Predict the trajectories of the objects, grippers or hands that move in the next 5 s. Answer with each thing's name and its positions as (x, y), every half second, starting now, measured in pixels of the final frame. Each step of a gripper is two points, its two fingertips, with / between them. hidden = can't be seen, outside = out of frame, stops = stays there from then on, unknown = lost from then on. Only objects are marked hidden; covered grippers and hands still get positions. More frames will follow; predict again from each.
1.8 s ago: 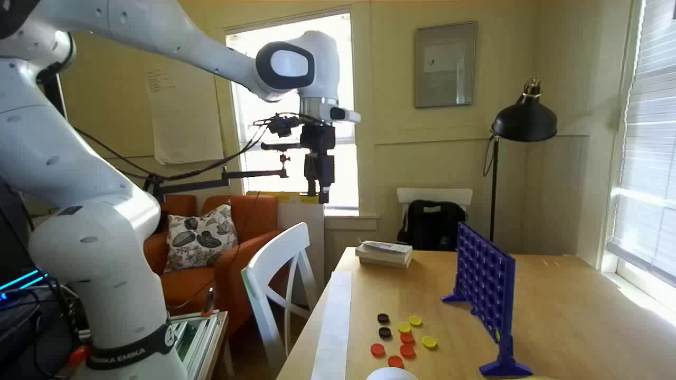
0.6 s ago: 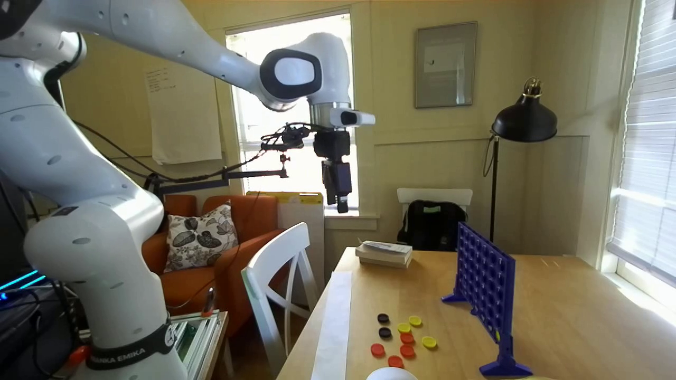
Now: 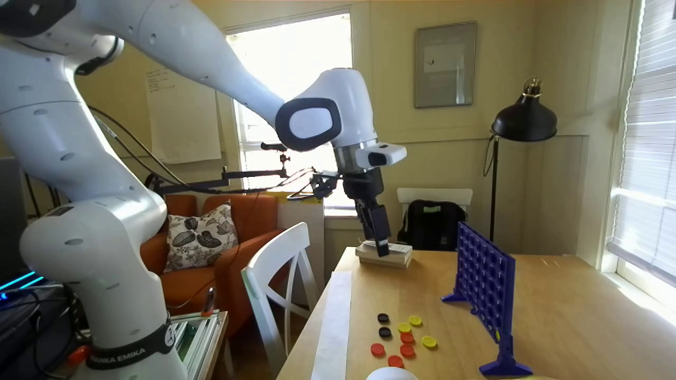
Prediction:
gripper: (385, 254)/(372, 239) (388, 261)/(375, 245) (409, 273)/(393, 254) (419, 290)/(402, 267) (434, 311)/(414, 286) (432, 328)/(412, 303) (433, 331)/(413, 307) (432, 336)/(413, 311) (437, 347)/(417, 321) (440, 349)/(419, 324) (444, 350)/(426, 329)

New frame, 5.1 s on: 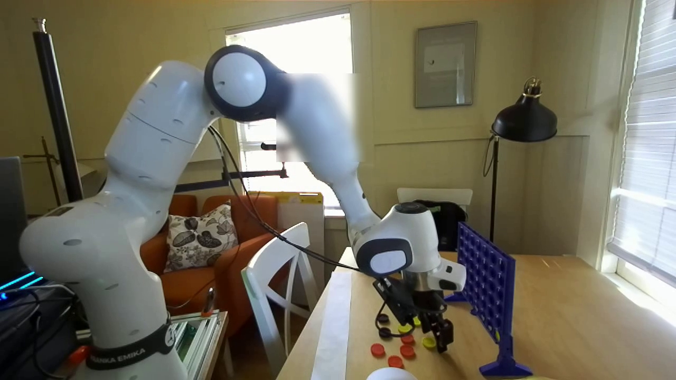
yellow game disc: (429, 342) (429, 342) (429, 342) (429, 342) (428, 340) (429, 328) (435, 301) (447, 277) (456, 257) (463, 244) (468, 234)
gripper: (443, 350)/(427, 332) (440, 345)/(432, 336) (438, 346)/(424, 328) (438, 347)/(426, 333) (436, 344)/(428, 335) (435, 332)/(428, 323) (444, 301)/(436, 294) (459, 277)/(450, 271) (467, 255)/(457, 250) (477, 239)/(467, 236) (477, 229)/(467, 226)

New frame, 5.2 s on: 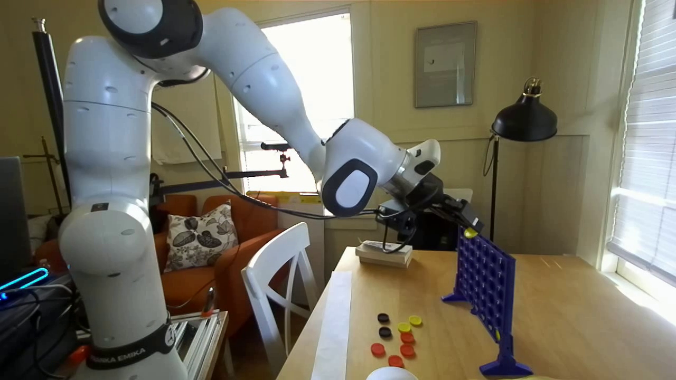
yellow game disc: (470, 233) (473, 234) (477, 234) (478, 235) (480, 239) (485, 236) (490, 235) (494, 237) (496, 239) stops
gripper: (481, 228)/(470, 225) (483, 228)/(472, 226) (487, 228)/(476, 226) (487, 228)/(476, 226) (488, 232)/(478, 230) (494, 228)/(483, 226) (497, 229)/(486, 228) (504, 231)/(492, 229) stops

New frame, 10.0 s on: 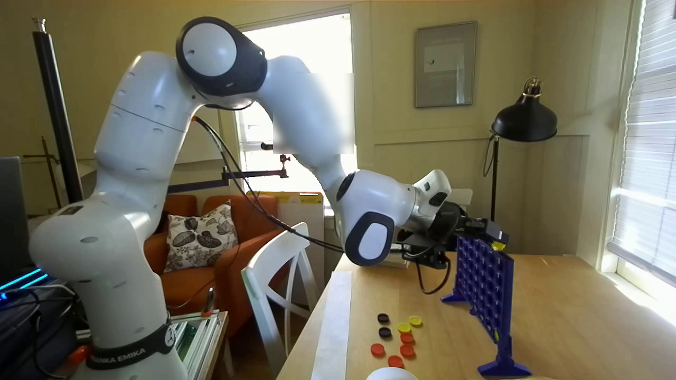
yellow game disc: (499, 246) (521, 334) (524, 347) stops
gripper: (505, 238)/(493, 238) (509, 240)/(484, 239) (510, 239)/(480, 237) (508, 226)/(478, 226) (488, 219)/(460, 217) (448, 242)/(424, 233) (408, 264)/(388, 252) (421, 297)/(399, 278) (428, 308)/(404, 289) (427, 311)/(403, 293) (428, 314)/(404, 296)

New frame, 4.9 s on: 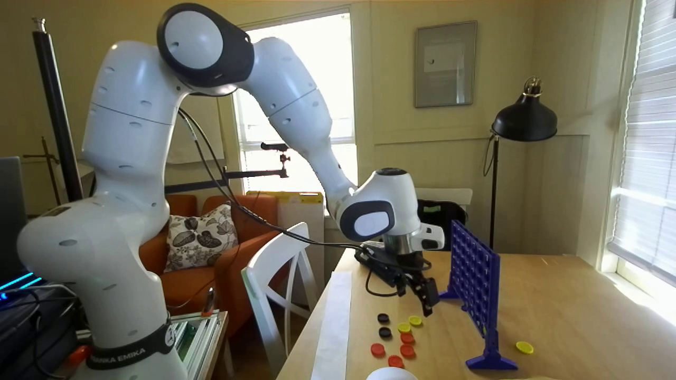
yellow game disc: (415, 321) (415, 321) (415, 321) (415, 321) (415, 321) (415, 321) (416, 321) (417, 320) (422, 308) (430, 285) (429, 271)
gripper: (428, 314)/(403, 296) (427, 314)/(403, 296) (427, 316)/(405, 298) (429, 322)/(407, 303) (429, 323)/(408, 305) (425, 323)/(412, 311) (425, 324)/(409, 310) (422, 322)/(414, 315) (428, 311)/(420, 305) (436, 285)/(427, 280) (437, 268)/(428, 265)

